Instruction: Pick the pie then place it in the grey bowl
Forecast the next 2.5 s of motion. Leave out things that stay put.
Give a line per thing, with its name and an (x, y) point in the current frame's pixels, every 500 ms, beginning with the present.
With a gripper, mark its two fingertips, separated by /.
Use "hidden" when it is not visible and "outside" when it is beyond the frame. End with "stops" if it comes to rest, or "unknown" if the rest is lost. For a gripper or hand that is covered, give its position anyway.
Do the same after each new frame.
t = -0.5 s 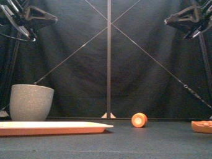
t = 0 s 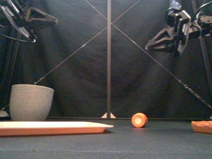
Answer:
left gripper: (58, 21)/(57, 23) (57, 23)/(56, 26) (57, 24)/(56, 26) (56, 27)/(56, 29) (56, 30)/(56, 33) (56, 33)/(55, 36)
right gripper: (146, 47)/(147, 49) (139, 40)/(142, 57) outside outside outside (205, 112)/(195, 104)

